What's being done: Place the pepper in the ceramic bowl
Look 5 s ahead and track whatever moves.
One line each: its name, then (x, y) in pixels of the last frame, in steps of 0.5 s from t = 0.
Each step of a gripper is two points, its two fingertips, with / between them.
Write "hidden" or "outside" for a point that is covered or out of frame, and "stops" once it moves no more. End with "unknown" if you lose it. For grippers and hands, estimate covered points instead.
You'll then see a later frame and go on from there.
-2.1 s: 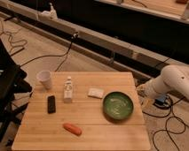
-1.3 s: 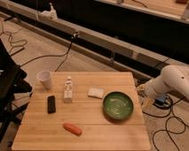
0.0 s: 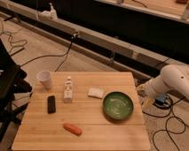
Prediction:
robot's right gripper: (142, 108)/(136, 90) (130, 101)/(119, 86) (107, 106)/(92, 93) (103, 109)/(86, 97) (97, 110)/(81, 99) (87, 112)/(69, 104) (79, 119)/(61, 112) (78, 121)/(60, 115) (77, 123)/(58, 120) (73, 129)/(54, 127) (76, 128)/(57, 127)

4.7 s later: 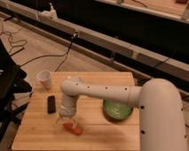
red pepper: (72, 129) (72, 129) (73, 129) (72, 129) (69, 130) (65, 127) (68, 112) (84, 108) (92, 108) (101, 108) (109, 106)
robot's right gripper: (73, 129)/(54, 128) (77, 128)/(59, 127) (77, 130)/(59, 130) (77, 131)/(58, 131) (71, 134)/(59, 134) (66, 130)/(64, 130) (67, 114)/(66, 113) (89, 110)/(88, 109) (102, 111)/(102, 110) (102, 111)/(101, 110) (112, 105)/(110, 101)

